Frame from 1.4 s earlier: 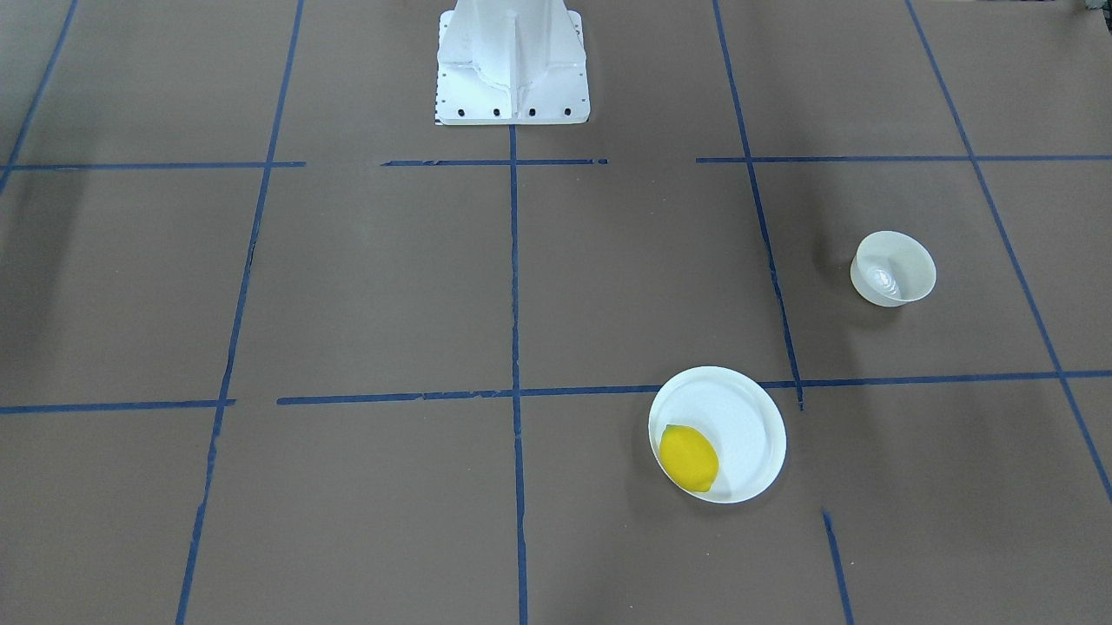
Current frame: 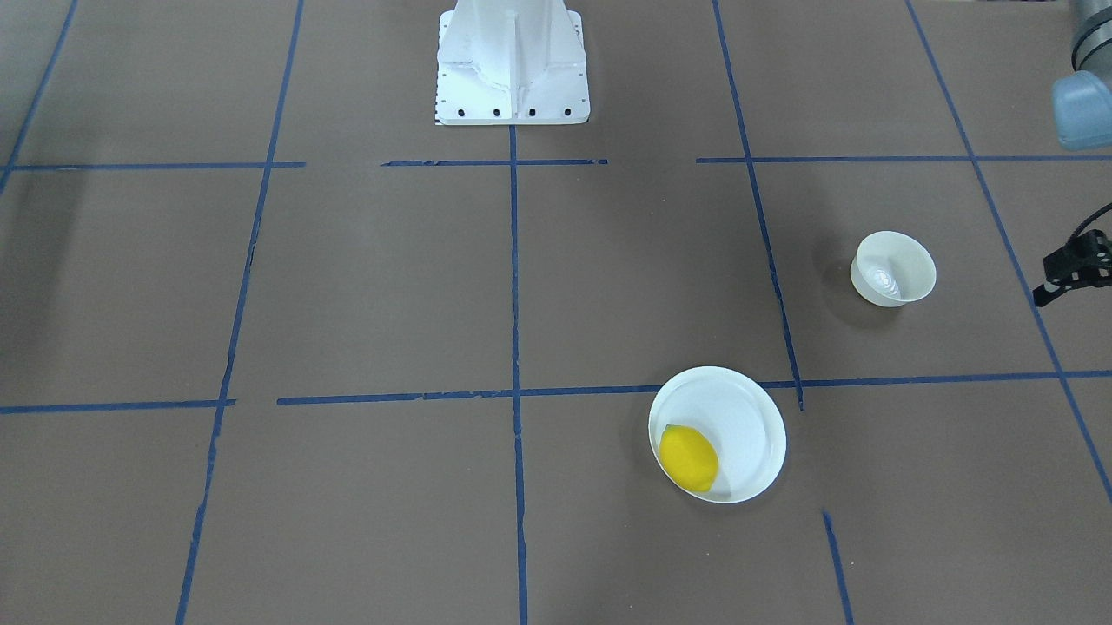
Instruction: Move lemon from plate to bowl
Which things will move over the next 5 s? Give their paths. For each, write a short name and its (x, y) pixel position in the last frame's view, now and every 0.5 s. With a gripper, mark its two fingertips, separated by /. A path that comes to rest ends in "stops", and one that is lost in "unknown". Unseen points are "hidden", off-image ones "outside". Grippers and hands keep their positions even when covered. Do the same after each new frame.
yellow lemon: (688, 458) (688, 458) (688, 458) (688, 459) (688, 460) (688, 461) (687, 461) (686, 460) (697, 460) (769, 395) (850, 321)
robot's left gripper: outside/(1038, 300) (957, 324)/(887, 314) (817, 339)/(750, 341) (756, 374)/(691, 382) (720, 421)/(657, 433) (711, 443)/(650, 456) (704, 442)/(645, 453) (694, 447)/(653, 455) (702, 448)/(659, 457) (755, 398)/(713, 405) (847, 316)/(806, 317)

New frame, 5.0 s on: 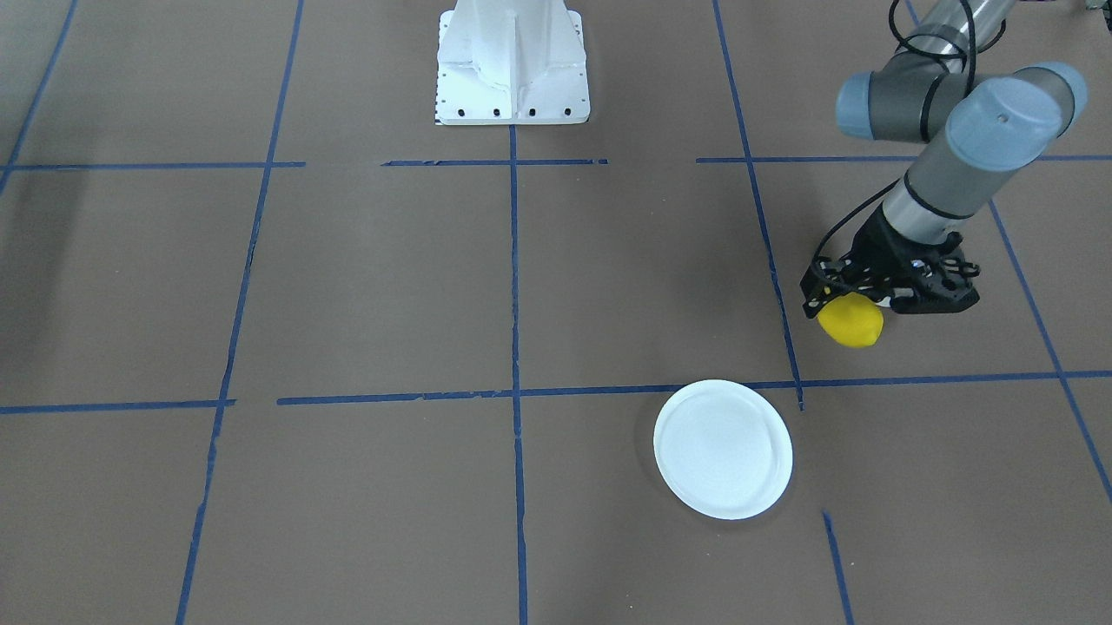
yellow lemon: (851, 319) (869, 302) (886, 285) (898, 272) stops
robot's left gripper: (848, 314)/(807, 315) (910, 249)/(872, 248) (918, 255)/(882, 255) (929, 254)/(878, 253) (927, 253)/(874, 249) (1000, 253)/(940, 238) outside/(1072, 231) outside stops

